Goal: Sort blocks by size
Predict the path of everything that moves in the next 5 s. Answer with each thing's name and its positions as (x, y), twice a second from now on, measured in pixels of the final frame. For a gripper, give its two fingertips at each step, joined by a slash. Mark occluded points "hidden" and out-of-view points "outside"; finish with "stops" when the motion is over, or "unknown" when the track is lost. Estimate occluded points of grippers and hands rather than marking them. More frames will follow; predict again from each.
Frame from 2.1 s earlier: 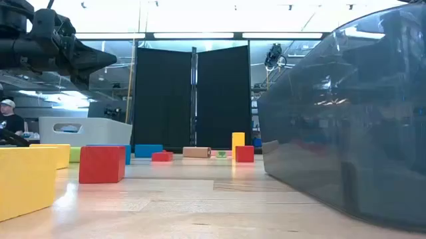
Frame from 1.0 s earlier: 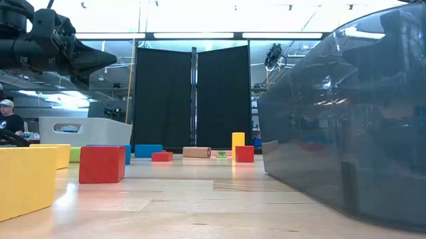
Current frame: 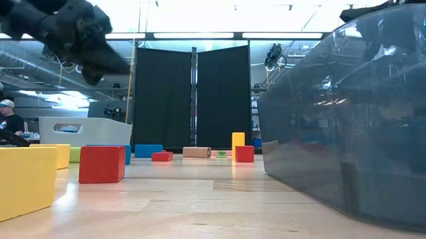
long light green block: (90, 154) (90, 154) (90, 154) (90, 154) (90, 154) (88, 138) (204, 65) (325, 81) (345, 152) (345, 167) (345, 167)
robot's left gripper: (129, 76)/(128, 70) (86, 118)/(79, 117) (69, 137)/(58, 141) (64, 150)/(52, 159) (61, 161)/(55, 167) (64, 155)/(62, 157) (206, 58)/(206, 54) (319, 99)/(322, 96) (308, 62)/(328, 37) (232, 26)/(235, 4) (170, 32)/(170, 14)
robot's right gripper: (345, 11)/(344, 13) (339, 21)/(338, 22) (334, 28)/(333, 30) (333, 28)/(333, 30) (334, 27)/(333, 29) (334, 27)/(333, 29) (334, 25)/(334, 26) (339, 9)/(338, 11) (317, 22)/(314, 30) (341, 94)/(332, 103) (381, 141)/(357, 141)

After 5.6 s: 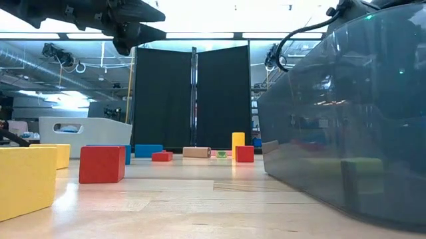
small blue block: hidden hidden (205, 82) (136, 75) hidden hidden hidden hidden hidden hidden hidden
long blue block: (109, 155) (109, 155) (109, 155) (109, 155) (109, 155) (109, 155) (109, 155) (109, 155) (109, 155) (131, 137) (221, 64)
robot's left gripper: (167, 35)/(166, 18) (156, 19)/outside outside outside outside outside (141, 60)/(140, 43) (131, 117)/(128, 112) (115, 153)/(110, 158) (113, 163)/(111, 164) (251, 64)/(253, 62)
robot's right gripper: (383, 173)/(365, 167) (332, 122)/(328, 121) (189, 72)/(194, 75) (102, 81)/(110, 84) (78, 93)/(95, 98) (113, 77)/(127, 81) (218, 50)/(226, 54) (279, 20)/(281, 29) (279, 25)/(283, 31) (279, 23)/(283, 29) (282, 0)/(283, 8)

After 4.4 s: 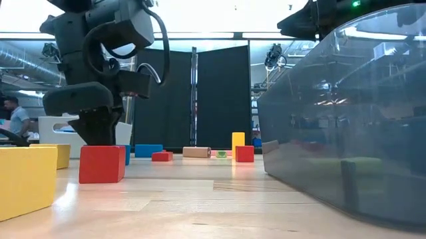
long blue block: (109, 155) (221, 64) hidden hidden hidden hidden hidden hidden hidden hidden hidden
small blue block: hidden hidden hidden hidden hidden hidden hidden hidden (211, 69) (126, 80) hidden
robot's left gripper: (109, 166)/(108, 168) (226, 73)/(227, 71) (323, 92)/(326, 89) (311, 81)/(328, 61) (238, 22)/outside (188, 19)/outside (176, 16)/outside outside outside outside outside
robot's right gripper: (279, 24)/(283, 30) (281, 8)/(283, 16) outside (334, 4)/(325, 16) outside/(416, 106) outside outside (362, 86)/(347, 87) (181, 64)/(185, 67) (110, 72)/(117, 75) (83, 85)/(100, 91)

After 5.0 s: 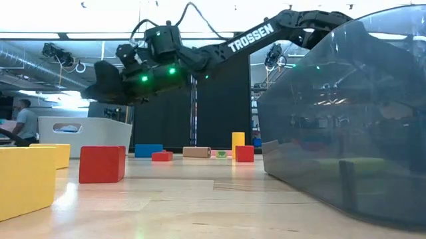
long flat red block: (162, 157) (162, 157) (162, 157) (162, 157) (162, 157) (160, 157) (163, 157) (217, 112) (275, 80) (312, 79) (322, 115)
robot's left gripper: outside outside (136, 77)/(131, 66) (154, 121)/(167, 115) (152, 142)/(174, 142) (148, 159)/(171, 161) (157, 159)/(167, 161) (206, 123)/(213, 121) (287, 54)/(293, 39) (304, 83)/(319, 49) (266, 29)/outside
robot's right gripper: (83, 85)/(100, 91) (157, 62)/(167, 67) (244, 23)/(248, 31) (267, 19)/(270, 28) (268, 16)/(270, 25) (268, 19)/(270, 26) (268, 18)/(270, 25) (269, 10)/(271, 18) outside outside (285, 24)/(288, 32)

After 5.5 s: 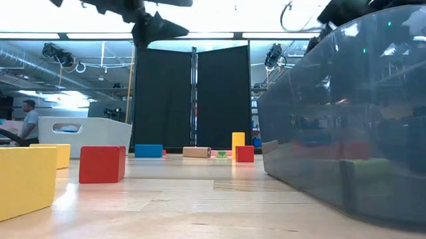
robot's left gripper: (189, 32)/(192, 4) (173, 30)/(174, 1) (168, 25)/outside (162, 15)/outside outside outside outside outside (172, 60)/(178, 41) (224, 100)/(233, 90) (241, 132)/(250, 130)
robot's right gripper: (308, 110)/(305, 113) (306, 151)/(304, 148) (303, 163)/(300, 160) (272, 137)/(272, 136) (171, 73)/(177, 76) (100, 80)/(108, 84) (78, 86)/(96, 94) (120, 76)/(130, 81) (233, 44)/(239, 49) (283, 28)/(286, 36) (283, 34)/(286, 41)

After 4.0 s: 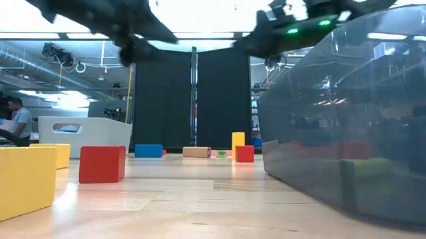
small red cube: (244, 154) (244, 154) (244, 154) (244, 154) (244, 136) (195, 99) hidden hidden hidden hidden hidden
robot's left gripper: (172, 60)/(178, 41) (224, 100)/(233, 90) (241, 132)/(250, 130) (242, 156)/(251, 157) (240, 158)/(245, 159) (208, 87)/(213, 84) (110, 98)/(118, 96) (90, 105)/(109, 101) (128, 83)/(142, 73) stops
robot's right gripper: (233, 44)/(239, 49) (283, 28)/(286, 36) (283, 34)/(286, 41) (283, 34)/(286, 41) (283, 33)/(286, 40) (282, 36)/(286, 44) (280, 53)/(285, 60) (288, 92)/(299, 95) (325, 129)/(345, 130) (332, 158)/(351, 156) (334, 162)/(347, 160)

